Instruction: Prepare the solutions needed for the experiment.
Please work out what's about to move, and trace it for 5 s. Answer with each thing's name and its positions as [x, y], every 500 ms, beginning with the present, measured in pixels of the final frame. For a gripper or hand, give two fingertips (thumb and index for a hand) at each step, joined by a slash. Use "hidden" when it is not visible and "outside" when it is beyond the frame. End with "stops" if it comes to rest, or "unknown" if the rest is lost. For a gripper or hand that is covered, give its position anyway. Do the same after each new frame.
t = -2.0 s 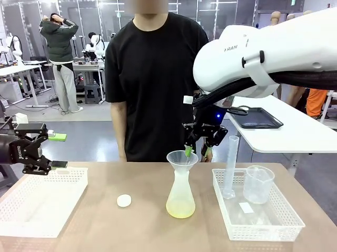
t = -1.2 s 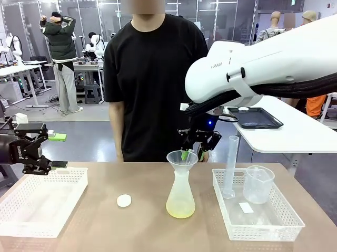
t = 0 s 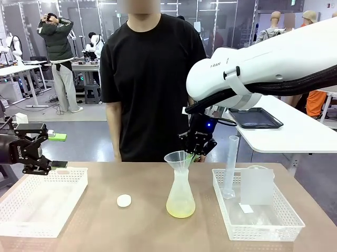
clear plastic funnel: [181, 167] [181, 167] [181, 165] [182, 157] [183, 147] [182, 141] [196, 135] [218, 148] [240, 161] [251, 172] [246, 179]
hand on the right: [197, 161]/[200, 165] [197, 161]/[200, 165] [197, 161]/[200, 165] [197, 160]/[200, 165] [196, 160]/[200, 164] [192, 160]/[197, 163] [191, 161]/[195, 165] [186, 158]/[189, 162] [182, 155]/[184, 159] [178, 155]/[180, 160] [174, 160]/[179, 168]
robot's right gripper: [189, 162]/[187, 162] [189, 162]/[188, 162] [190, 160]/[188, 160] [191, 153]/[190, 153] [192, 144]/[190, 143] [191, 138]/[189, 138] [205, 132]/[203, 131] [245, 152]/[244, 152] [263, 165]/[261, 165] [262, 166]/[261, 165] [253, 175]/[252, 175]

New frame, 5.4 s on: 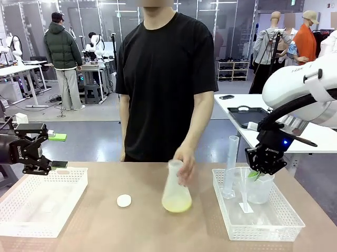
clear plastic funnel: [242, 185] [243, 212] [243, 211] [243, 210] [243, 208] [243, 205] stops
conical flask with yellow liquid: [176, 189] [162, 163] [166, 162] [165, 148] [160, 150] [155, 152] [152, 154] [154, 153] [156, 152] [155, 168] [153, 185]
white screw cap: [124, 201] [124, 201] [124, 201] [124, 201] [133, 176] [143, 151] [151, 132] [154, 132] [157, 132] [154, 145] [152, 161]
hand on the left: [125, 165]/[123, 173] [124, 166]/[122, 174] [122, 162]/[118, 169] [122, 169]/[115, 175] [132, 155]/[129, 159] [141, 141]/[142, 143] [150, 130]/[153, 130] [152, 130]/[156, 130] [155, 130]/[160, 129] [155, 141]/[154, 144] [156, 156]/[150, 161]
hand on the right: [172, 164]/[179, 174] [166, 139]/[162, 150] [163, 138]/[161, 150] [161, 129]/[166, 134] [158, 130]/[160, 137] [156, 130]/[153, 139] [155, 131]/[149, 141] [158, 130]/[152, 141] [161, 130]/[155, 141] [175, 141]/[173, 148] [189, 149]/[190, 153]
robot's right gripper: [254, 181]/[249, 179] [259, 184]/[246, 179] [259, 183]/[246, 179] [259, 183]/[246, 179] [257, 182]/[245, 177] [253, 181]/[243, 172] [244, 174]/[239, 159] [236, 175]/[233, 160] stops

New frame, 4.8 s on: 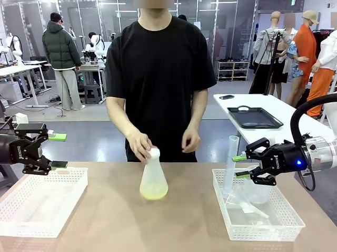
clear plastic funnel: [243, 203] [243, 203] [243, 203] [243, 203] [243, 203] [243, 203] [242, 198] [241, 192] [240, 186] [237, 140] [241, 112]
conical flask with yellow liquid: [154, 177] [152, 197] stops
white screw cap: [152, 153] [151, 174] stops
white perforated plastic basket: [256, 205] [256, 205] [256, 205] [256, 205] [256, 205] [256, 205] [254, 199] [252, 193] [250, 187] [243, 141] [246, 112]
clear graduated cylinder: [230, 167] [230, 167] [230, 167] [230, 167] [230, 167] [230, 167] [230, 162] [229, 157] [229, 152] [228, 118] [232, 96]
clear plastic beaker: [258, 184] [258, 184] [258, 184] [258, 184] [258, 184] [258, 184] [257, 180] [256, 176] [254, 171] [247, 132] [248, 105]
hand on the left: [155, 148]/[150, 152] [156, 169]/[150, 174] [145, 146]/[141, 150] [151, 148]/[148, 153] [157, 151]/[155, 156] [163, 153]/[162, 159] [190, 166]/[190, 172] [216, 180]/[219, 186] [243, 193]/[248, 200] [242, 144]/[242, 153] [250, 115]/[248, 122]
hand on the right: [183, 147]/[184, 152] [198, 151]/[199, 156] [196, 156]/[196, 161] [198, 153]/[198, 157] [200, 150]/[200, 154] [202, 148]/[202, 151] [210, 148]/[213, 153] [218, 149]/[224, 154] [226, 149]/[236, 156] [225, 120]/[234, 125] [226, 100]/[235, 103]
robot's left gripper: [67, 138]/[67, 163] [67, 138]/[67, 163] [67, 138]/[67, 163] [70, 139]/[69, 162] [79, 138]/[76, 144] [77, 138]/[75, 143] [97, 144]/[96, 143] [111, 154]/[112, 147] [109, 150]/[110, 143] [128, 165]/[131, 152] [131, 174]/[138, 160]

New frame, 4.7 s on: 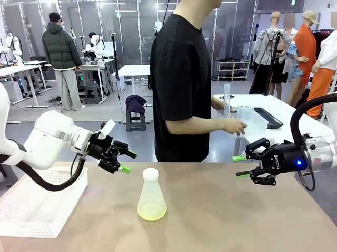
clear plastic funnel: [236, 120] [244, 107] [248, 110] [252, 113] stops
white perforated plastic basket: [242, 121] [249, 107] [252, 110] [255, 113] stops
clear graduated cylinder: [227, 104] [235, 91] [239, 94] [244, 98] stops
clear plastic beaker: [245, 115] [251, 98] [254, 102] [257, 106] stops
hand on the left: [246, 125]/[244, 133] [253, 108]/[251, 114] [252, 110]/[250, 116] [251, 111]/[248, 117] [245, 118]/[242, 123] [238, 125]/[235, 129] [248, 122]/[247, 125] [268, 115]/[267, 119] [272, 116]/[269, 119] stops
hand on the right: [223, 108]/[233, 111] [229, 94]/[237, 98] [230, 97]/[238, 99] [231, 100]/[239, 101] [232, 102]/[240, 101] [232, 103]/[240, 102] [237, 103]/[245, 103] [244, 101]/[251, 102] [245, 101]/[252, 102] [244, 102]/[250, 103] [243, 102]/[249, 104]
robot's left gripper: [130, 170]/[136, 156] [130, 173]/[137, 158] [133, 179]/[141, 165] [134, 184]/[147, 171] [142, 188]/[157, 174] [147, 192]/[162, 178] [148, 195]/[165, 182] [149, 194]/[166, 181] [155, 191]/[168, 181] [161, 189]/[166, 186] [160, 187]/[165, 183]

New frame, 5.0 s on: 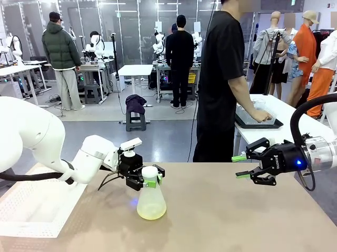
conical flask with yellow liquid: [151, 196] [144, 192] [132, 179] [93, 157] [66, 155] [47, 165] [39, 176] [47, 187] [49, 190] stops
white screw cap: [150, 172] [145, 167] [134, 154] [88, 132] [57, 130] [37, 141] [29, 153] [40, 163] [43, 167] stops
robot's left gripper: [160, 187]/[165, 183] [157, 187]/[163, 184] [143, 171]/[149, 168] [104, 145]/[109, 141] [56, 136]/[60, 132] [40, 148]/[43, 144] [46, 162]/[49, 158] [56, 173]/[58, 169] [57, 179]/[62, 172] [51, 185]/[61, 171] [47, 187]/[58, 172]

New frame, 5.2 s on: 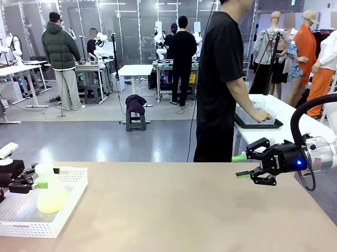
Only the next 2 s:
robot's left gripper: [47, 187]/[58, 172] [44, 187]/[56, 173] [8, 193]/[22, 179] outside/[5, 177] outside/[4, 185]

